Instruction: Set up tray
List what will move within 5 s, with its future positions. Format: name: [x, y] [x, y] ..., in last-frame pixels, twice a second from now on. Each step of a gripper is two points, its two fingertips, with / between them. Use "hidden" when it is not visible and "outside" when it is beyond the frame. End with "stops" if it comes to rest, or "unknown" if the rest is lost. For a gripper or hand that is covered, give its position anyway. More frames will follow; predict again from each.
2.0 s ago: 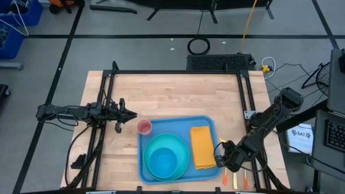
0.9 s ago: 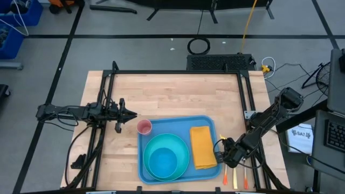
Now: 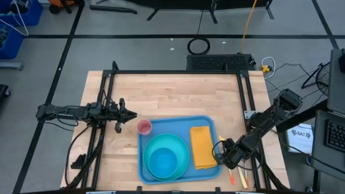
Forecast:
fork with orange handle: [228, 167] [224, 156] [213, 153] [203, 147] [198, 147] stops
robot's right gripper: [226, 158]/[226, 158] [223, 151]/[223, 151] [212, 147]/[212, 147] [200, 142]/[200, 142] [195, 143]/[195, 143] [197, 140]/[197, 140] [196, 139]/[198, 138] [202, 154]/[203, 154] [232, 171]/[232, 171] [244, 160]/[244, 160] [240, 164]/[240, 164]

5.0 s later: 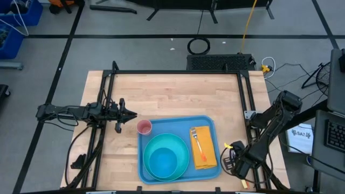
robot's right gripper: [240, 164]/[240, 164] [235, 165]/[235, 165] [238, 169]/[241, 168] [239, 169]/[242, 168] [246, 169]/[249, 168] [249, 165]/[251, 164] [247, 163]/[247, 163] [240, 158]/[240, 158] [237, 153]/[237, 153] [236, 150]/[236, 150] [242, 155]/[242, 155]

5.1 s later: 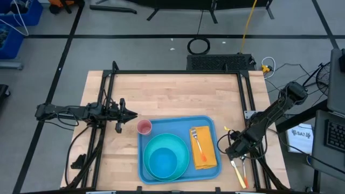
spoon with orange handle: [244, 168] [243, 168] [239, 163] [233, 149] [230, 138] [229, 131] [229, 129] [229, 129] [229, 129] [231, 129] [211, 123]
robot's right gripper: [242, 155]/[242, 155] [241, 156]/[241, 156] [235, 149]/[235, 149] [233, 136]/[233, 136] [228, 122]/[228, 122] [224, 117]/[224, 117] [225, 125]/[225, 125] [230, 131]/[232, 130] [228, 131]/[232, 129] [231, 128]/[231, 128] [212, 124]/[212, 124]

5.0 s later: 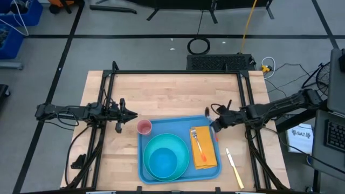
spoon with orange handle: [211, 123] [205, 138] [204, 139] [205, 143] [203, 143] [202, 142] [200, 143] [202, 145] stops
robot's right gripper: [212, 124]/[212, 124] [204, 138]/[204, 138] [203, 140]/[203, 140] [205, 144]/[205, 144] [203, 145]/[203, 145] [201, 142]/[201, 142] [199, 143]/[199, 143] [201, 148]/[201, 148] [203, 144]/[203, 144] [202, 143]/[205, 142] [207, 149]/[209, 149]

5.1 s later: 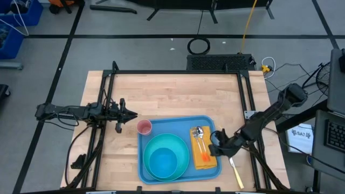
knife with pale yellow handle: [234, 169] [234, 169] [234, 169] [232, 165] [228, 152] [228, 144] [228, 147] [227, 152] [226, 155] [226, 149] [224, 140]
robot's right gripper: [209, 154]/[211, 153] [233, 170]/[235, 169] [238, 170]/[239, 170] [234, 164]/[235, 164] [234, 149]/[234, 149] [232, 143]/[232, 143] [228, 148]/[231, 147] [226, 154]/[229, 152] [228, 157]/[231, 155] [230, 151]/[232, 151] [226, 141]/[228, 140]

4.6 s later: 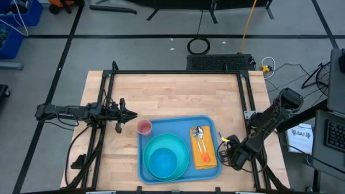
knife with pale yellow handle: [226, 148] [223, 138] [218, 133] [218, 133] [217, 130] [218, 129] [218, 129] [217, 129] [218, 124] [214, 119] [203, 127]
robot's right gripper: [229, 149]/[231, 149] [225, 140]/[227, 139] [217, 134]/[217, 134] [220, 141]/[220, 141] [216, 140]/[220, 138] [215, 137]/[219, 134] [217, 138]/[221, 136] [222, 137]/[225, 135] [223, 132]/[225, 131] [218, 123]/[220, 122] [205, 137]/[206, 136]

